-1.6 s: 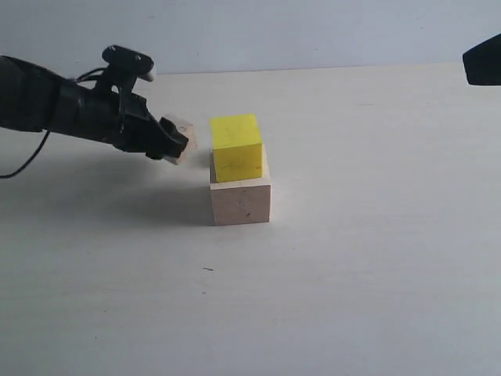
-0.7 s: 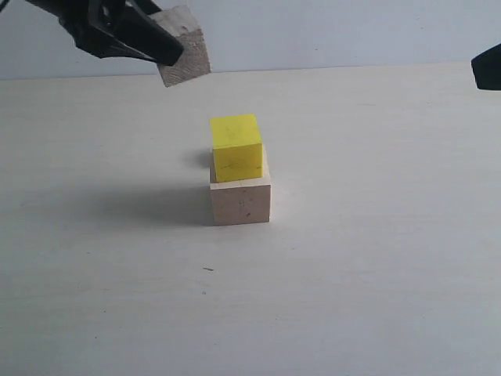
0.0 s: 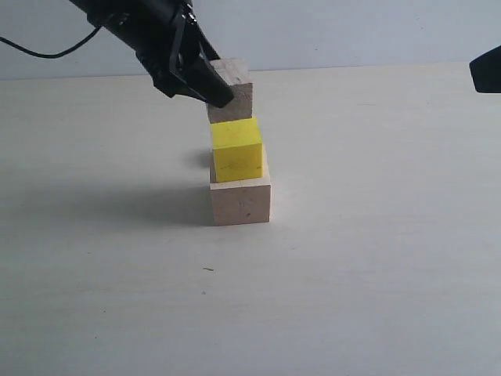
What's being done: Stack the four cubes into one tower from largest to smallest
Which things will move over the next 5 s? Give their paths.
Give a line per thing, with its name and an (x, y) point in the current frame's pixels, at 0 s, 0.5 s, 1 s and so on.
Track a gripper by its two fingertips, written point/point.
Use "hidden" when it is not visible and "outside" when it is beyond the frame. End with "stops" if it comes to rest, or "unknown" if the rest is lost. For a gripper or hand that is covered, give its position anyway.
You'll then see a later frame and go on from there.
medium wooden cube: (229, 91) (234, 100) (238, 109) (238, 114) (236, 115) stops
robot's left gripper: (224, 74)/(231, 104) (230, 98)/(236, 127) (232, 97)/(239, 126) (233, 99)/(240, 127) (229, 103)/(234, 132) (226, 96)/(233, 132) (202, 66)/(211, 94) (172, 101)/(172, 101) (198, 149)/(198, 149) (208, 138)/(208, 138) (207, 137)/(208, 138)
robot's right gripper: (472, 77)/(472, 77) (473, 85)/(474, 85) (473, 86)/(473, 86) (472, 86)/(473, 86) (473, 88)/(473, 88) (473, 90)/(473, 90) (473, 90)/(473, 90) (478, 88)/(478, 88) (478, 87)/(478, 87) (477, 83)/(478, 83) (477, 82)/(477, 82)

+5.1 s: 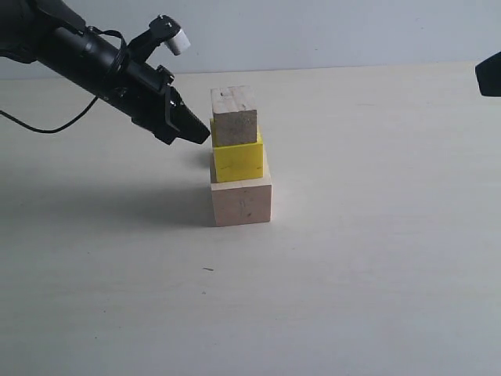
robot's left gripper: (207, 137)/(208, 138) (203, 155)/(203, 155) (204, 164)/(204, 164) (206, 158)/(206, 158) (207, 157)/(207, 157) (208, 156)/(208, 157) (163, 112)/(164, 112) (165, 114)/(165, 114) (166, 117)/(166, 117) (156, 89)/(156, 89) (147, 91)/(148, 91)
robot's right gripper: (477, 82)/(477, 82) (477, 82)/(477, 82) (478, 83)/(478, 83) (478, 83)/(478, 83) (478, 83)/(478, 83) (478, 83)/(478, 83) (485, 71)/(486, 71) (428, 71)/(428, 71) (406, 43)/(406, 43) (327, 109)/(327, 109) (274, 125)/(274, 125)

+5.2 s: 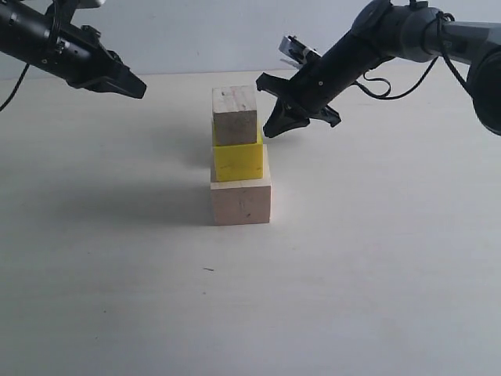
robot's left gripper: (144, 92)/(145, 92) (143, 94)/(143, 94) (143, 94)/(143, 94) (140, 97)/(140, 97) (128, 104)/(128, 104) (128, 106)/(128, 106) (129, 104)/(129, 104) (131, 102)/(131, 102) (132, 99)/(133, 99) (160, 119)/(179, 121) (175, 118)/(198, 117)
robot's right gripper: (267, 135)/(267, 135) (251, 135)/(251, 135) (241, 141)/(242, 142) (227, 141)/(228, 142) (226, 140)/(226, 140) (243, 148)/(243, 148) (231, 145)/(231, 145) (222, 142)/(222, 142) (294, 72)/(294, 72) (348, 30)/(349, 31) outside

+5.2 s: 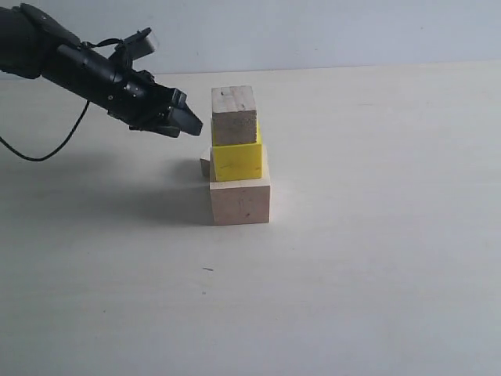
small wooden cube: (218, 161) (218, 161) (218, 161) (215, 160) (204, 158) (160, 154) stops
robot's left gripper: (181, 132)/(203, 131) (191, 142)/(213, 142) (194, 147)/(215, 147) (199, 154)/(219, 154) (180, 148)/(200, 148) (137, 143)/(157, 140) (148, 114)/(172, 121) (148, 121)/(172, 138) (151, 130)/(175, 146) (152, 136)/(176, 152) (152, 136)/(176, 151)

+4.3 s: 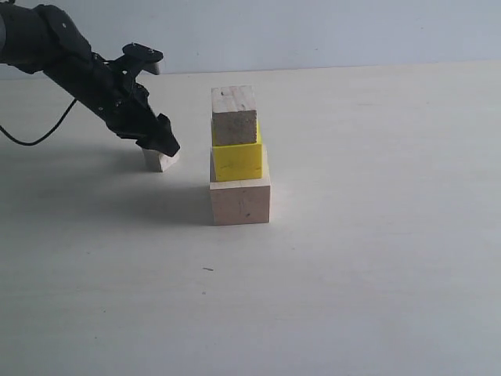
small wooden cube: (160, 154) (160, 154) (160, 154) (160, 154) (160, 154) (160, 154) (159, 151) (151, 116) (145, 35) (171, 29) (204, 27)
robot's left gripper: (152, 136)/(176, 151) (152, 136)/(176, 152) (152, 134)/(175, 150) (152, 133)/(175, 149) (152, 133)/(176, 149) (152, 136)/(175, 151) (153, 140)/(171, 151) (142, 95)/(160, 108) (131, 20)/(146, 39) outside (201, 4)/(209, 29)

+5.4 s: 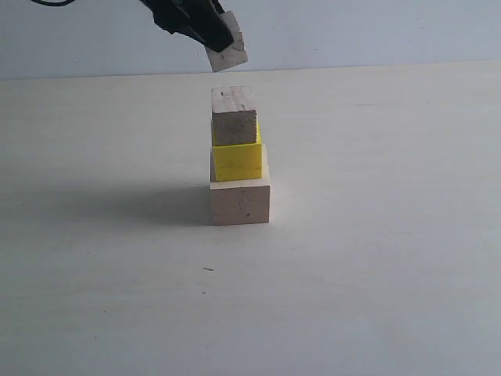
small wooden cube: (225, 42) (231, 45) (231, 52) (232, 60) (234, 66) (233, 74) (232, 77) (231, 77) (230, 78) (231, 83) (232, 84)
robot's left gripper: (221, 22)/(229, 47) (224, 28)/(245, 40) (218, 53)/(257, 56) (223, 51)/(269, 48) (214, 56)/(261, 50) (218, 71)/(262, 67) (215, 69)/(259, 65) (211, 67)/(255, 63) (213, 74)/(257, 70) stops

